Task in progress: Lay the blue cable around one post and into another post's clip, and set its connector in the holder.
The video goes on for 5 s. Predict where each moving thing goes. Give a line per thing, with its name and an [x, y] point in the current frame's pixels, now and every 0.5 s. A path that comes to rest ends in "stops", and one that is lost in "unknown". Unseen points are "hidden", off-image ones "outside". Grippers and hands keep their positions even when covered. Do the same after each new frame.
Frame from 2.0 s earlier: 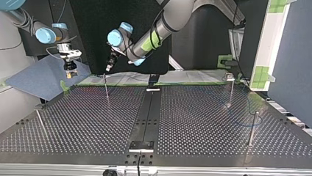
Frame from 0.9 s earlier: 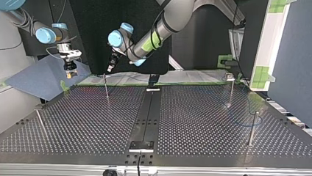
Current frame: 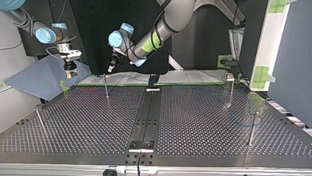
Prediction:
robot's left gripper: [111, 69] [111, 69] [109, 68] [111, 72] [117, 77] [123, 76] [130, 75] [137, 72] [144, 71] [154, 68] [160, 58]

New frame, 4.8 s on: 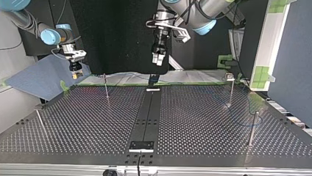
blue cable: [186, 86] [186, 86] [186, 86] [186, 86] [186, 86] [185, 88] [183, 90] [181, 92] [178, 93] [177, 93] [175, 95]
robot's left gripper: [157, 63] [164, 54] [173, 48] [181, 38] [184, 37] [185, 38] [185, 39] stops
robot's right gripper: [78, 75] [78, 75] [78, 76] [78, 77] [77, 78] [75, 80] [73, 87] [67, 93] [62, 93] [62, 93] [58, 95]

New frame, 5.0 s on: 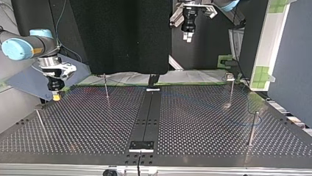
blue cable: [175, 95] [172, 95] [168, 95] stops
robot's right gripper: [58, 95] [51, 99] [41, 97] [36, 94] [37, 97] [37, 100] [41, 101] stops

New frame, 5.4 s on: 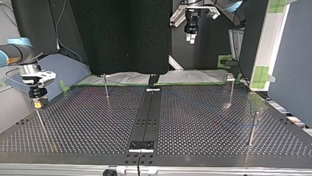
robot's right gripper: [41, 103] [41, 103] [39, 104] [39, 104] [39, 104] [39, 104] [39, 104] [39, 103] [37, 104] [35, 103] [31, 102]

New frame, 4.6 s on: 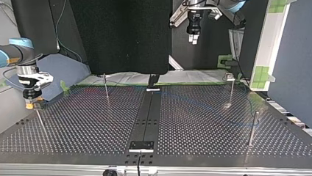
robot's left gripper: [192, 42] [193, 42] [193, 42] [192, 42] [192, 43] [191, 49] [188, 55] [188, 54] [189, 54] [191, 55] [191, 54]
robot's right gripper: [34, 103] [30, 101] [22, 95] [19, 95] [40, 90] [56, 87] [76, 85] [97, 81] [112, 76] [127, 66] [135, 56]

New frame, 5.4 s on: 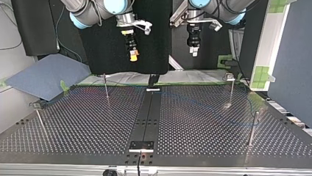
robot's right gripper: [134, 55] [138, 52] [140, 51] stops

